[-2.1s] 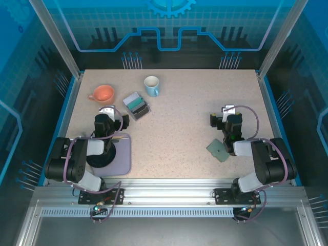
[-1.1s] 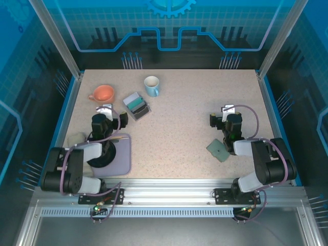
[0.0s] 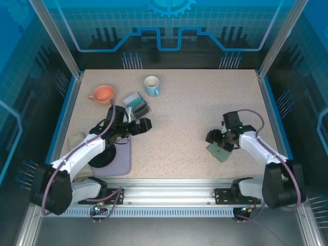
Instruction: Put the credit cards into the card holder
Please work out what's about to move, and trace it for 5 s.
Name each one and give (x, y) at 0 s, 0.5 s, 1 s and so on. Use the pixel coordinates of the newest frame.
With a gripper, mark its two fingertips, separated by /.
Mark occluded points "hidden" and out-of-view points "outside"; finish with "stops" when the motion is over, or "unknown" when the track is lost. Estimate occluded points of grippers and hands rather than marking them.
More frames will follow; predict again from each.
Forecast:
green card holder wallet: (219, 150) (191, 147) (187, 149) (185, 148) (183, 148) (182, 149) (183, 149) (183, 149) (183, 149) stops
robot's left gripper: (136, 129)/(150, 124) (135, 128)/(151, 124) (155, 127)/(166, 126) (181, 135)/(191, 136) (177, 144)/(186, 144) (173, 151)/(179, 150) (174, 150)/(181, 149) (177, 150)/(178, 149) (179, 146)/(180, 146) (177, 147)/(178, 147) (175, 148)/(176, 148)
robot's right gripper: (209, 140)/(220, 146) (179, 148)/(188, 146) (191, 151)/(197, 151) (193, 154)/(197, 154) (190, 148)/(194, 149) (189, 145)/(193, 146) (190, 148)/(193, 149) (189, 149)/(192, 150) (185, 145)/(191, 146) (184, 146)/(188, 147) (195, 147)/(199, 148)

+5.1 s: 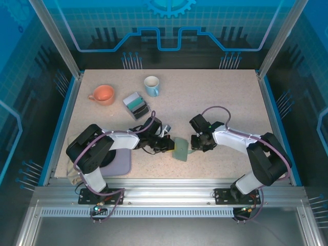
clear box of cards: (137, 106) (137, 106) (137, 106) (137, 106) (137, 106) (137, 106) (137, 106) (137, 106) (137, 106) (139, 106) (147, 110)
black credit card: (141, 112) (141, 112) (141, 112) (141, 112) (141, 112) (141, 112) (141, 112) (141, 112) (142, 112) (142, 114) (147, 119)
robot's left gripper: (175, 149)/(175, 149) (169, 149)/(173, 148) (168, 151)/(172, 150) (168, 152)/(172, 151) (169, 155)/(172, 154) (163, 147)/(168, 145) (125, 123)/(137, 112) (123, 111)/(133, 99) (125, 105)/(133, 91) (127, 104)/(134, 92) (135, 112)/(142, 101)
robot's right gripper: (195, 147)/(199, 147) (194, 149)/(198, 149) (190, 150)/(196, 149) (193, 156)/(197, 155) (186, 148)/(189, 147) (188, 143)/(195, 142) (167, 115)/(179, 115) (149, 106)/(161, 106) (139, 105)/(151, 105) (138, 106)/(148, 106) (144, 117)/(154, 116)

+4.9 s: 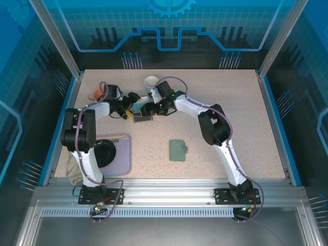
clear box of cards: (142, 109) (165, 115) (186, 121) (194, 122) (194, 122) (194, 122) (194, 122) (194, 122) (195, 122) stops
black credit card: (143, 118) (163, 123) (180, 126) (185, 125) (185, 125) (185, 125) (185, 125) (186, 125) (186, 125) stops
robot's left gripper: (133, 112)/(140, 100) (151, 116)/(160, 107) (183, 113)/(193, 106) (186, 109)/(198, 103) (156, 118)/(171, 112) (159, 127)/(173, 122) (159, 130)/(173, 124) stops
robot's right gripper: (142, 115)/(152, 114) (157, 126)/(168, 127) (181, 128)/(192, 132) (189, 127)/(201, 131) (189, 117)/(199, 116) (185, 120)/(191, 117) (185, 122)/(192, 119) (187, 122)/(193, 118) (187, 121)/(193, 117) (188, 120)/(191, 118) (189, 118)/(190, 118)

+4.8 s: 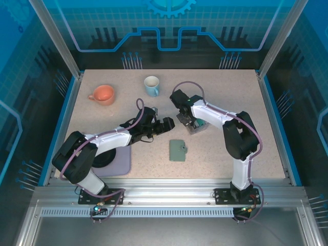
black credit card: (188, 125) (189, 123) (192, 112) (189, 111) (186, 109) (185, 108) (184, 124) (184, 144) (188, 152) stops
robot's left gripper: (159, 130)/(173, 125) (159, 130)/(173, 125) (164, 125)/(173, 117) (178, 111)/(181, 106) (180, 108)/(180, 107) (181, 107)/(181, 107) (172, 116)/(176, 110) (153, 135)/(162, 129) (159, 145)/(170, 141) (165, 151)/(174, 148) (168, 153)/(176, 150)
robot's right gripper: (189, 119)/(191, 118) (189, 117)/(189, 117) (194, 110)/(194, 110) (188, 106)/(188, 106) (189, 106)/(189, 106) (188, 107)/(189, 108) (191, 115)/(191, 115) (181, 145)/(181, 145) (190, 149)/(190, 149) (190, 149)/(190, 149) (187, 147)/(187, 147)

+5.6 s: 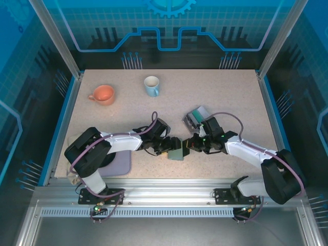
black credit card: (186, 148) (185, 144) (185, 143) (186, 143) (186, 141) (184, 140) (183, 139) (181, 138) (181, 138) (182, 137) (188, 138)
robot's left gripper: (169, 151)/(180, 148) (170, 150)/(181, 146) (171, 149)/(180, 146) (173, 148)/(181, 145) (171, 149)/(182, 144) (169, 146)/(180, 142) (171, 146)/(181, 142) (171, 144)/(181, 140) (174, 142)/(178, 141) (174, 140)/(175, 140) (172, 139)/(172, 139)
robot's right gripper: (188, 146)/(188, 146) (188, 142)/(188, 142) (187, 141)/(187, 141) (190, 143)/(190, 143) (187, 140)/(187, 140) (185, 138)/(185, 138) (184, 137)/(184, 137) (184, 136)/(184, 136) (183, 137)/(183, 137) (183, 137)/(183, 137) (191, 138)/(191, 138)

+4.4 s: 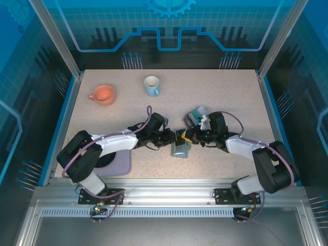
black credit card: (180, 137) (188, 136) (190, 142) (197, 144) (203, 145) (203, 142) (199, 144) (197, 145) stops
robot's left gripper: (174, 141)/(176, 140) (172, 139)/(172, 139) (172, 140)/(172, 140) (169, 145)/(169, 145) (167, 149)/(167, 149) (169, 151)/(169, 151) stops
robot's right gripper: (183, 136)/(183, 136) (190, 135)/(190, 135) (192, 141)/(192, 141) (203, 144)/(203, 144) (209, 145)/(209, 145) (205, 140)/(205, 140) (200, 144)/(200, 144) (200, 144)/(200, 144) (200, 145)/(200, 145) (197, 144)/(197, 144) (191, 141)/(191, 141)

